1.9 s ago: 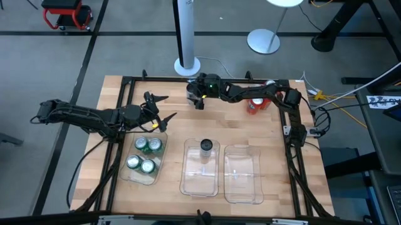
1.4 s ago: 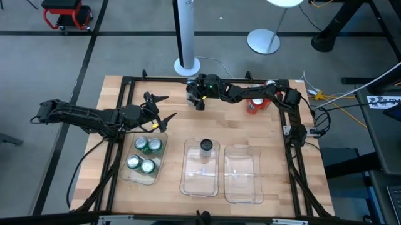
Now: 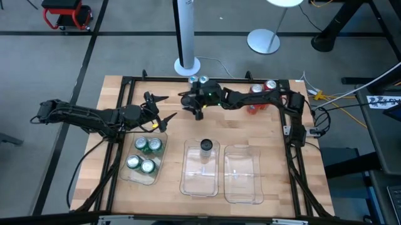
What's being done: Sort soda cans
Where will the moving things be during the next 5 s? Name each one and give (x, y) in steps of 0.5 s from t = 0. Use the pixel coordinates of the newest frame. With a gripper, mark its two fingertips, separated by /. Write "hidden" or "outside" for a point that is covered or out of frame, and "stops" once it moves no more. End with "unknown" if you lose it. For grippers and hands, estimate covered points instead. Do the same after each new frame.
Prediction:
silver can with black top: (188, 103) (193, 110) (200, 124) (197, 137) (194, 150) (192, 153) (191, 152) (191, 152) (191, 151) (192, 148) (193, 147)
robot's right gripper: (183, 106)/(182, 95) (189, 115)/(186, 102) (199, 132)/(194, 118) (197, 147)/(191, 134) (193, 159)/(185, 148) (189, 159)/(182, 148) (189, 158)/(182, 148) (188, 156)/(182, 146) (189, 156)/(183, 145) (190, 156)/(182, 143) (191, 155)/(182, 141)

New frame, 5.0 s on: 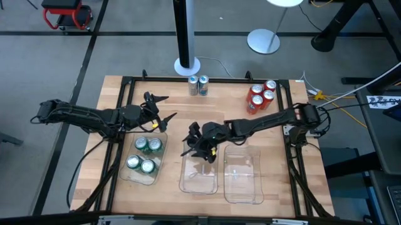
robot's right gripper: (191, 155)/(182, 141) (194, 141)/(187, 126) (200, 111)/(193, 99) (210, 83)/(206, 69) (209, 81)/(206, 67) (204, 78)/(199, 63) (205, 84)/(200, 70) (205, 87)/(200, 74) (205, 89)/(200, 76) (204, 90)/(199, 77) (204, 92)/(199, 80)

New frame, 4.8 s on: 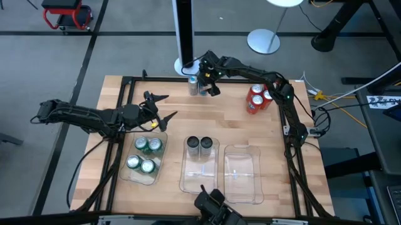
slim silver and blue can: (204, 86) (203, 85) (203, 85) (202, 84) hidden (202, 114) hidden hidden (195, 162) stops
robot's right gripper: (204, 91)/(198, 78) (204, 91)/(200, 82) (205, 90)/(201, 83) (204, 91)/(199, 83) (204, 101)/(198, 93) (208, 128)/(199, 121) (208, 155)/(198, 150) (204, 173)/(194, 169) (199, 170)/(191, 166) (198, 166)/(190, 162) (196, 165)/(186, 159)

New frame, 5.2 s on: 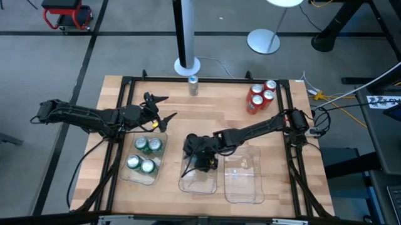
robot's right gripper: (194, 165)/(184, 158) (191, 164)/(181, 157) (190, 163)/(180, 156) (190, 160)/(180, 153) (191, 149)/(182, 140) (193, 126)/(186, 119) (196, 93)/(191, 80) (195, 72)/(193, 56) (189, 75)/(188, 59) (194, 81)/(191, 66) (194, 85)/(191, 70)

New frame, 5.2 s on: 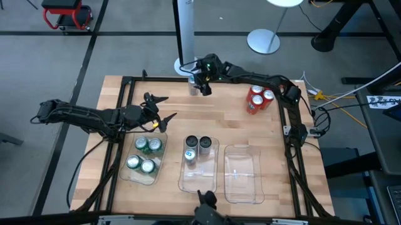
slim silver and blue can: (193, 86) (193, 86) (193, 87) (193, 87) (192, 88) (190, 89) (189, 92) (195, 98) (206, 121) (209, 149) (207, 154)
robot's right gripper: (194, 86)/(191, 71) (193, 88)/(191, 73) (191, 91)/(188, 77) (191, 93)/(188, 79) (189, 91)/(186, 81) (189, 93)/(185, 83) (187, 95)/(183, 86) (194, 102)/(189, 93) (207, 127)/(200, 118) (213, 156)/(204, 148) (211, 168)/(203, 161)

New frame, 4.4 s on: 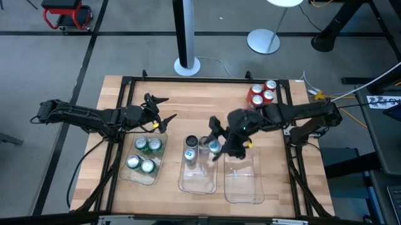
slim silver and blue can: (210, 148) (208, 153) (205, 158) (203, 161) (201, 159) stops
robot's right gripper: (213, 152)/(204, 143) (211, 167)/(203, 160) (209, 169)/(201, 162) (204, 165)/(196, 158) (203, 163)/(194, 154) (205, 162)/(194, 153) (213, 149)/(202, 139) (239, 116)/(232, 104) (261, 97)/(254, 84) (259, 97)/(252, 83) (264, 105)/(259, 91)

